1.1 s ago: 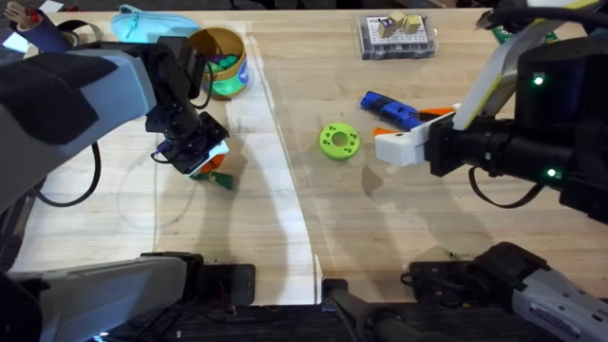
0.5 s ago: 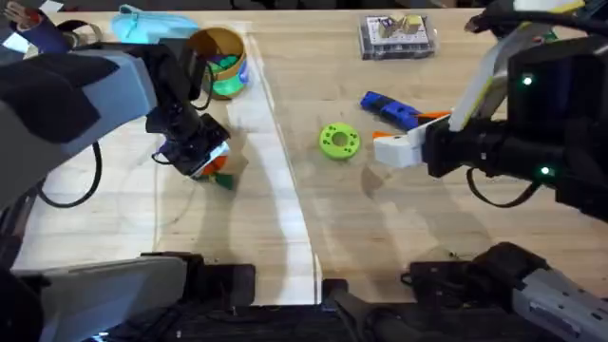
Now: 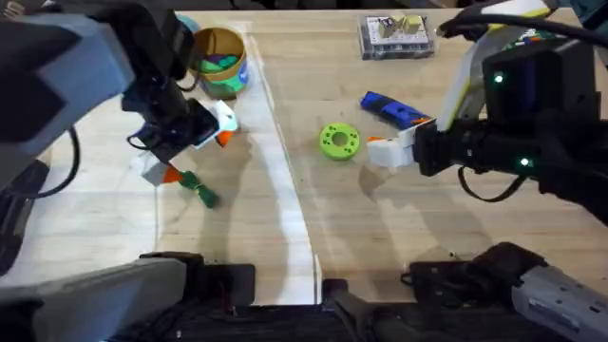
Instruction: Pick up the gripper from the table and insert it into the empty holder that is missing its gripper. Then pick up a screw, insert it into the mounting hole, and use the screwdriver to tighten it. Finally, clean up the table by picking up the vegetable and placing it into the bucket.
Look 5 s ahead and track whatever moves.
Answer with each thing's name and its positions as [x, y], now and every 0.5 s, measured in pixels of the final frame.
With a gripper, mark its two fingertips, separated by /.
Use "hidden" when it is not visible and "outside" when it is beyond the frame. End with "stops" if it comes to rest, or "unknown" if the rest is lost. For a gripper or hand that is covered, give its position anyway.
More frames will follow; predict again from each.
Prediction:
green toy vegetable: [199, 189] [204, 175] [209, 161] [218, 153] [229, 158] [229, 158] [229, 158] [227, 147] [224, 85] [228, 38] [235, 39]
left gripper: [181, 179]/[224, 146] [180, 164]/[210, 142] [179, 149]/[195, 137] [176, 112]/[181, 108] [182, 100]/[209, 90] [198, 145]/[246, 134] [213, 158]/[245, 156] [221, 149]/[233, 149] [218, 78]/[230, 78] [221, 23]/[232, 23] [228, 20]/[239, 20]

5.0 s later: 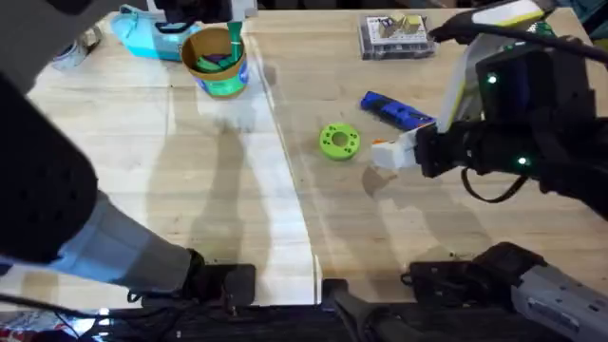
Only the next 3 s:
left gripper: [228, 20]/[239, 20] [165, 66]/[228, 63] [155, 81]/[225, 76] [158, 85]/[225, 80] [156, 81]/[222, 76] [153, 78]/[215, 76] [152, 91]/[211, 90]
right gripper: [371, 143]/[415, 127] [391, 106]/[444, 87] [396, 98]/[450, 79] [397, 98]/[451, 79] [403, 100]/[456, 84] [417, 102]/[467, 92] [427, 106]/[476, 98]

